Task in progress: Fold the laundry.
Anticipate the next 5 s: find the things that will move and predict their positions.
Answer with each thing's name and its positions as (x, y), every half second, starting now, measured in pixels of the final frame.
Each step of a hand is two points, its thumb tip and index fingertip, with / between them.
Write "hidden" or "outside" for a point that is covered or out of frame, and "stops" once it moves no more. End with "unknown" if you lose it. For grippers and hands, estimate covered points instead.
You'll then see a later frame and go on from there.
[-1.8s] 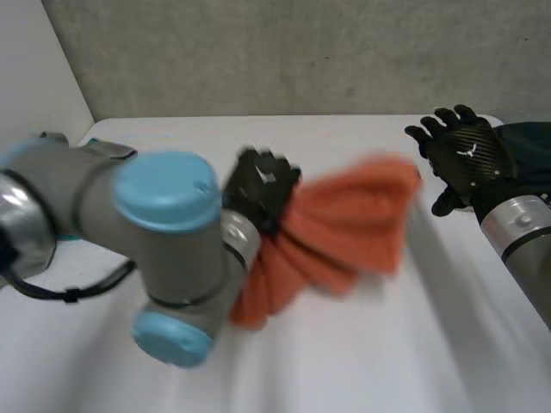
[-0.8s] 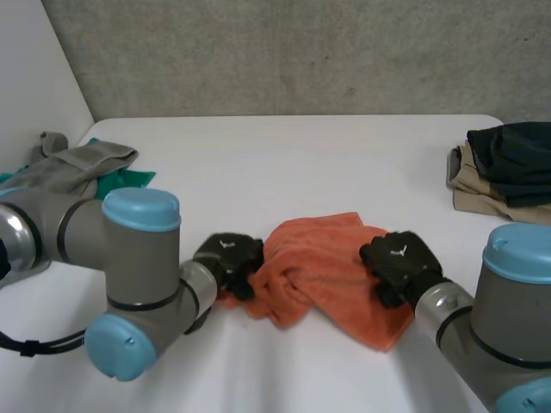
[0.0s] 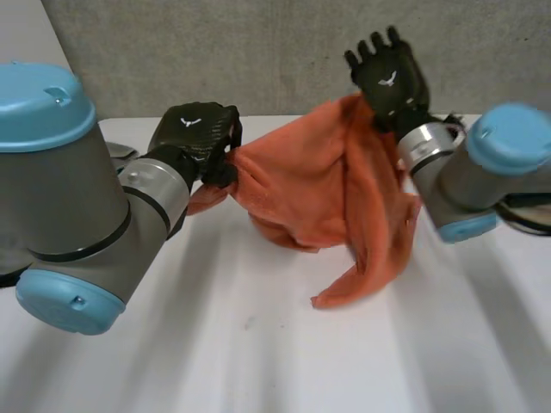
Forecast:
orange towel: (325, 194) (297, 228) (288, 211) (319, 237) (316, 215) (314, 204) (312, 208) (311, 213) (309, 215) stops
left robot hand: (232, 176)/(236, 151) (224, 142)/(227, 114) (212, 136)/(215, 103) (157, 215)/(165, 194) (168, 206)/(178, 179) (175, 205)/(186, 175) (177, 218)/(188, 186) (178, 230)/(190, 198) (171, 256)/(183, 211) (148, 263)/(162, 233) (161, 242)/(179, 210)
right robot hand: (379, 127)/(348, 54) (393, 304)/(372, 222) (394, 252)/(386, 222) (491, 196)/(472, 169) (467, 203)/(447, 175) (451, 212)/(432, 184) (445, 227)/(431, 197) (439, 242)/(430, 211) (438, 239)/(430, 213) (445, 242)/(435, 215) (443, 252)/(432, 225)

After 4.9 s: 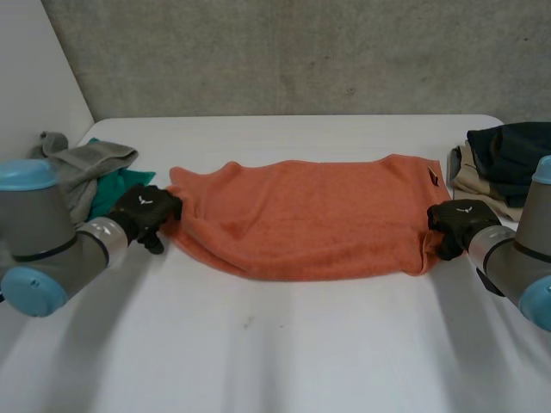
orange towel: (308, 219) (316, 212) (316, 187) (293, 199) (311, 123) (307, 180) (294, 245) (298, 190) (303, 146) (297, 230) (301, 232)
left robot hand: (160, 250)/(178, 217) (165, 209)/(181, 181) (139, 157)/(152, 133) (111, 152)/(123, 135) (112, 113)/(119, 88) (98, 227)/(120, 191) (111, 248)/(135, 217) (129, 179)/(143, 152) (131, 198)/(145, 167) (123, 269)/(146, 238) (144, 214)/(163, 181)
right robot hand: (442, 254)/(431, 227) (450, 243)/(437, 215) (487, 199)/(470, 171) (515, 140)/(498, 116) (507, 92)/(499, 64) (515, 200)/(492, 173) (497, 230)/(476, 206) (480, 160)/(469, 137) (481, 161)/(468, 136) (484, 236)/(464, 212) (461, 198)/(447, 169)

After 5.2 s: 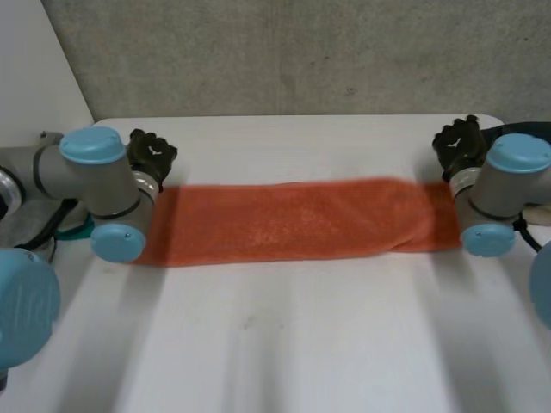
orange towel: (303, 222) (303, 222) (317, 225) (333, 228) (281, 234) (282, 243) (300, 254) (300, 261) (300, 262) (296, 262) (290, 256)
left robot hand: (159, 188)/(176, 152) (170, 203)/(186, 137) (167, 212)/(184, 138) (161, 219)/(179, 143) (168, 224)/(187, 148) (205, 218)/(228, 141) (211, 217)/(233, 138) (265, 234)/(281, 154) (263, 279)/(271, 204) (317, 227)/(378, 135) (328, 214)/(399, 118)
right robot hand: (446, 178)/(435, 145) (480, 210)/(465, 155) (457, 199)/(435, 147) (418, 177)/(390, 134) (243, 245)/(229, 214) (343, 263)/(317, 204) (304, 236)/(272, 187) (333, 246)/(307, 177) (347, 269)/(319, 204) (344, 314)/(301, 243) (340, 307)/(298, 242)

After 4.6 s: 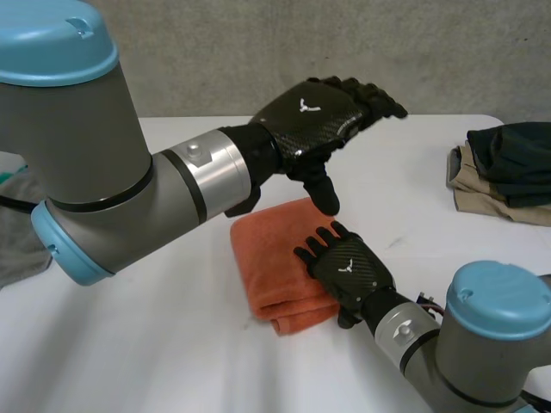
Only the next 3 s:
orange towel: (294, 262) (289, 254) (284, 245) (278, 237) (277, 235) (299, 199) (398, 84)
left robot hand: (331, 212)/(405, 114) (327, 215)/(397, 118) (322, 217)/(389, 122) (317, 220)/(381, 127) (316, 221)/(381, 128) (310, 211)/(377, 117) (306, 181)/(375, 77)
right robot hand: (343, 324)/(296, 250) (339, 303)/(299, 240) (335, 282)/(301, 230) (331, 262)/(304, 219) (333, 265)/(301, 222) (350, 218)/(323, 183) (441, 91)/(432, 57)

